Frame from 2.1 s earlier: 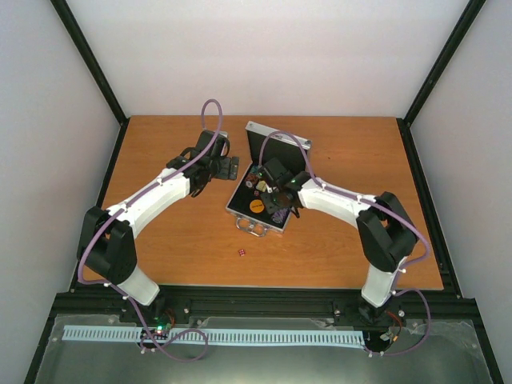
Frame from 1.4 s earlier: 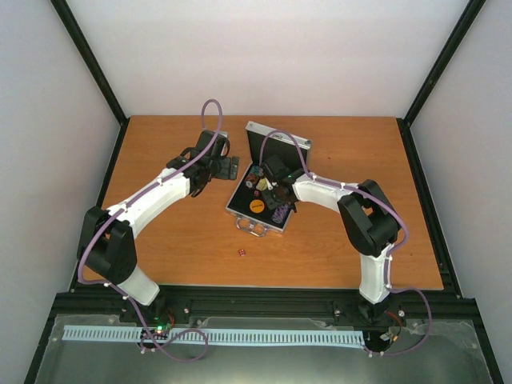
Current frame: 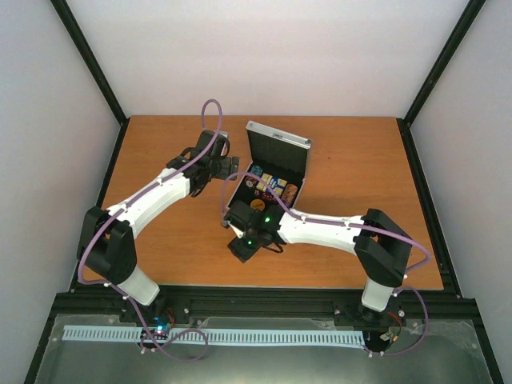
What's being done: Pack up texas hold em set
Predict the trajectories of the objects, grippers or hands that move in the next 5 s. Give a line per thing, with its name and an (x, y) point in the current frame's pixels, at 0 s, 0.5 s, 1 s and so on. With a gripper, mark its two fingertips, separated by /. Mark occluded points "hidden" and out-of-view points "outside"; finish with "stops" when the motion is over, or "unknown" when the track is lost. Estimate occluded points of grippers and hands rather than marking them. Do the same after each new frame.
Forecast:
robot's right gripper: (234, 253)/(248, 239) (233, 259)/(245, 249) (237, 255)/(244, 249) (241, 252)/(244, 249) (265, 205)/(268, 203) (270, 192)/(274, 190) (271, 198)/(274, 196) (268, 194)/(272, 193) (264, 194)/(268, 192) (260, 193)/(263, 191) (257, 192)/(260, 190)

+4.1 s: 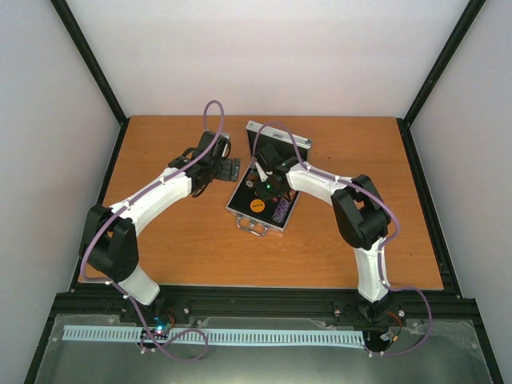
robot's right gripper: (263, 194)/(266, 192) (259, 193)/(262, 191) (257, 192)/(260, 190) (260, 195)/(264, 193) (255, 199)/(266, 193) (254, 196)/(271, 188) (262, 194)/(288, 184) (269, 194)/(294, 185) (264, 190)/(290, 181) stops

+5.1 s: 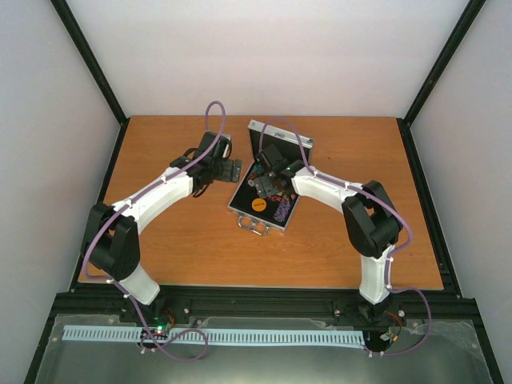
aluminium poker case: (271, 176) (271, 176) (271, 176) (271, 176) (271, 176) (270, 178) (269, 185) (268, 193) stops
robot's left gripper: (210, 162)/(238, 168) (211, 163)/(238, 168) (210, 160)/(238, 165) (205, 148)/(235, 152) (205, 142)/(236, 146) (205, 143)/(236, 147) (205, 143)/(235, 147) (218, 161)/(246, 165) (224, 183)/(249, 187) (228, 189)/(253, 193) (228, 188)/(253, 193)
robot's right gripper: (262, 187)/(288, 177) (273, 193)/(300, 183) (292, 187)/(323, 182) (320, 159)/(329, 159) (320, 135)/(320, 135) (313, 140)/(313, 140) (314, 160)/(314, 160) (269, 195)/(293, 190) (246, 229)/(266, 220) (239, 241)/(259, 233) (236, 233)/(258, 227)

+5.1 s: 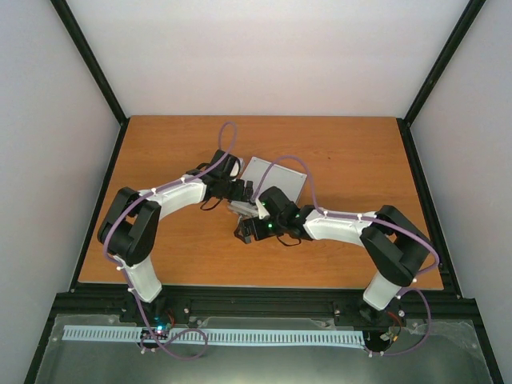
aluminium poker case: (267, 194) (267, 193) (267, 192) (268, 191) (267, 186) (265, 183) stops
robot's right gripper: (235, 233)/(258, 227) (232, 230)/(257, 224) (232, 228)/(259, 224) (233, 229)/(259, 226) (238, 220)/(262, 222) (240, 221)/(263, 221) (242, 224)/(261, 222) (244, 233)/(261, 232) (251, 224)/(272, 219) (248, 224)/(270, 219) (244, 223)/(265, 217)

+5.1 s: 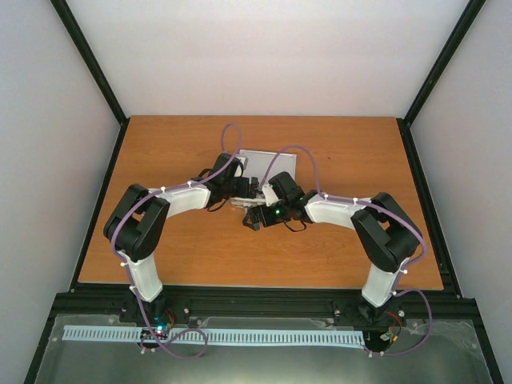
aluminium poker case: (264, 180) (263, 177) (262, 174) stops
robot's right gripper: (244, 222)/(265, 216) (244, 217)/(266, 210) (244, 214)/(262, 208) (250, 206)/(261, 205) (253, 204)/(262, 205) (252, 209)/(259, 214) (258, 188)/(272, 186) (265, 218)/(265, 218) (267, 205)/(267, 205) (265, 204)/(266, 204) (265, 201)/(266, 200)

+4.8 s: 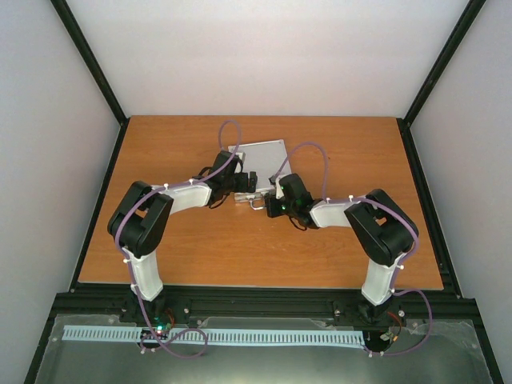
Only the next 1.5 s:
robot's left gripper: (233, 179)/(258, 182) (234, 178)/(258, 182) (234, 178)/(258, 182) (219, 167)/(247, 173)
robot's right gripper: (265, 202)/(265, 202) (264, 201)/(265, 201) (257, 195)/(281, 189) (276, 188)/(305, 182)

